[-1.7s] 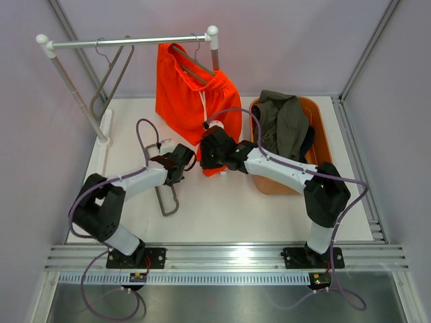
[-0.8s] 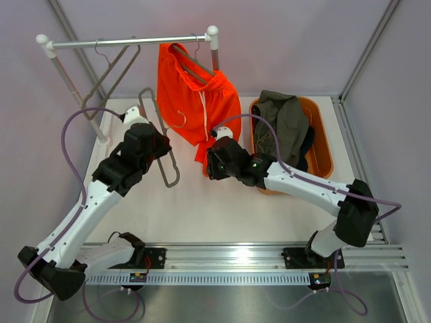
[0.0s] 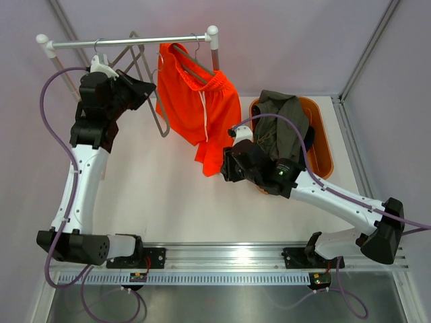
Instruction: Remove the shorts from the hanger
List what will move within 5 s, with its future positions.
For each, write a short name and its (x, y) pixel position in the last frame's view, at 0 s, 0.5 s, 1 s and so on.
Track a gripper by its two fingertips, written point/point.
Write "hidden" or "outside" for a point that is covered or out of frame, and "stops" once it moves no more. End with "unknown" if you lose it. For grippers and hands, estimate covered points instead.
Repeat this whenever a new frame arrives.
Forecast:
grey hanger: (149, 84) (143, 72) (137, 66) (132, 65) (131, 67) (135, 66) stops
robot's left gripper: (153, 85)/(153, 85) (150, 73)/(150, 72) (140, 65)/(140, 65) (134, 65)/(134, 65) (132, 67)/(133, 64) (129, 77)/(133, 69) (131, 88)/(139, 82) (163, 87)/(173, 83) (184, 69)/(195, 65) (184, 64)/(196, 60) (189, 66)/(200, 63)
robot's right gripper: (221, 169)/(228, 168) (223, 169)/(229, 167) (223, 170)/(229, 168) (225, 172)/(231, 171) (225, 173)/(232, 171) (227, 172)/(235, 170) (243, 130)/(258, 129) (244, 92)/(257, 93) (230, 93)/(241, 93) (215, 108)/(225, 107) (206, 113)/(215, 112)

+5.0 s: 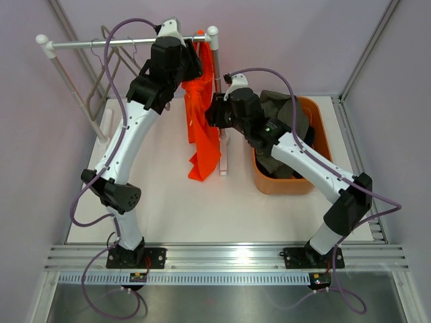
orange shorts: (201, 107) (201, 106) (201, 106) (202, 98) (193, 105) (187, 132) (182, 162) (179, 173) (178, 178) stops
grey hanger: (134, 67) (135, 67) (135, 67) (135, 68) (134, 71) (137, 75) (139, 82) (140, 83) (139, 81) (142, 81) (143, 79)
grey hanger: (197, 69) (197, 69) (198, 68) (197, 62) (187, 66) (186, 101) (185, 133) (184, 144) (183, 153) (188, 143) (178, 94)
robot's left gripper: (190, 65)/(200, 63) (192, 63)/(198, 62) (193, 64)/(198, 64) (197, 69)/(197, 69) (182, 68)/(183, 68) (188, 103)/(188, 103) (181, 137)/(182, 138) (184, 151)/(184, 151) (184, 155)/(184, 156) (182, 156)/(183, 157) (172, 114)/(172, 114)
robot's right gripper: (205, 114)/(215, 113) (203, 116)/(212, 115) (203, 116)/(213, 115) (203, 116)/(213, 115) (206, 116)/(216, 114) (212, 115)/(222, 113) (214, 111)/(225, 109) (197, 135)/(207, 131) (204, 131)/(213, 128) (233, 108)/(233, 108) (209, 153)/(209, 153)

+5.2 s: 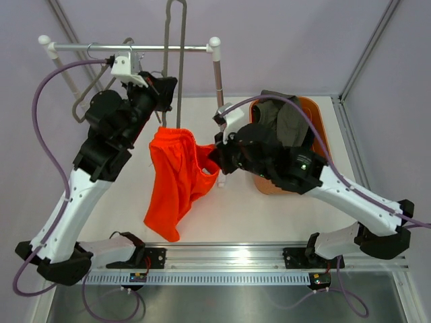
orange shorts: (179, 178) (254, 155) (307, 105) (289, 99) (290, 120) (288, 130) (286, 133) (286, 138) stops
grey hanger: (143, 79) (140, 81) (141, 81) (140, 81) (140, 81) (140, 79) (141, 78) (148, 70) stops
grey hanger: (173, 69) (164, 49) (168, 60) (168, 68) (169, 75) (171, 90) (168, 99) (178, 112) (179, 99) (175, 82) (174, 73)
grey hanger: (102, 80) (102, 81) (104, 81) (105, 81) (106, 81) (106, 79) (106, 79) (113, 74) (110, 76) stops
white clothes rack: (144, 99) (144, 99) (144, 99) (144, 99) (144, 99) (145, 98) (146, 97) (150, 91) stops
robot's left gripper: (174, 78)/(175, 78) (161, 37)/(161, 37) (174, 71)/(175, 71) (171, 77)/(171, 77) (172, 81)/(173, 81) (172, 99)/(172, 99) (170, 101)/(170, 101) (179, 117)/(180, 117) (185, 89)/(186, 89) (178, 80)/(179, 80) (176, 72)/(176, 72)
robot's right gripper: (211, 154)/(211, 154) (267, 82)/(267, 82) outside (303, 12)/(303, 12) (332, 91)/(332, 91) (295, 131)/(295, 131) (282, 134)/(285, 136) (280, 113)/(300, 121) (280, 106)/(301, 114) stops

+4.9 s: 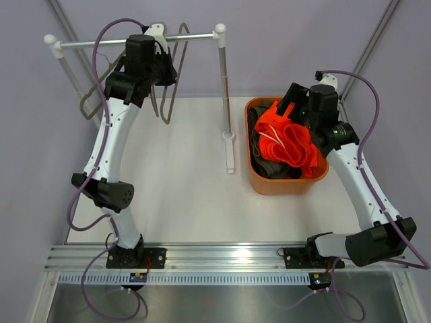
grey hanger: (172, 73) (177, 73) (180, 77) (177, 65) (177, 58) (176, 59) (177, 61) (175, 64) (174, 68) (172, 72) (170, 72)
robot's left gripper: (175, 74)/(176, 74) (179, 72)/(180, 72) (182, 77)/(182, 77) (174, 69)/(175, 69) (177, 60)/(178, 60) (178, 61)/(178, 61) (178, 62)/(179, 62) (176, 66)/(180, 65) (165, 63)/(181, 63) (159, 69)/(177, 69) (150, 84)/(177, 88)
robot's right gripper: (279, 105)/(300, 112) (277, 106)/(298, 113) (276, 107)/(297, 114) (275, 107)/(296, 114) (275, 107)/(296, 114) (275, 107)/(296, 114) (275, 107)/(296, 115) (275, 108)/(296, 115) (276, 108)/(296, 115) (278, 109)/(299, 116) (289, 111)/(312, 117)

